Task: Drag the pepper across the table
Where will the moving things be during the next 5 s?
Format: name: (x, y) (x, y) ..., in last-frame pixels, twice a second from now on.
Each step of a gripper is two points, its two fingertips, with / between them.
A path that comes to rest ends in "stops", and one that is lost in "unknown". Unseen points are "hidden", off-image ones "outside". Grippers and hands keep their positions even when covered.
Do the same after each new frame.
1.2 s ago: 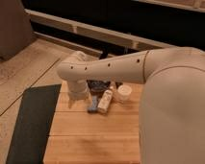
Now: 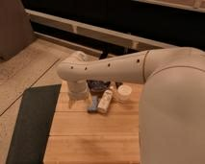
robot's right gripper: (72, 108)/(92, 106) (72, 108)/(92, 106) (72, 108)/(92, 106) (67, 99)/(87, 96) (63, 91)/(82, 86) (64, 89)/(83, 85) (68, 80)/(85, 76) (67, 89)/(83, 86) (69, 91)/(85, 89) (70, 90)/(85, 88) (68, 90)/(83, 88)

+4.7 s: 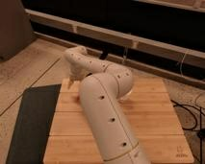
red chili pepper: (81, 92) hidden hidden hidden hidden hidden hidden (68, 92) (58, 92) (53, 92) (53, 92)
robot's right gripper: (70, 90)/(85, 88) (67, 90)/(81, 87) (66, 89)/(80, 85) (70, 92)/(84, 88) (71, 93)/(84, 90) (78, 94)/(82, 93) (74, 93)/(79, 92) (65, 94)/(70, 92) (52, 94)/(56, 92) (49, 96)/(58, 90) (45, 97)/(61, 88)

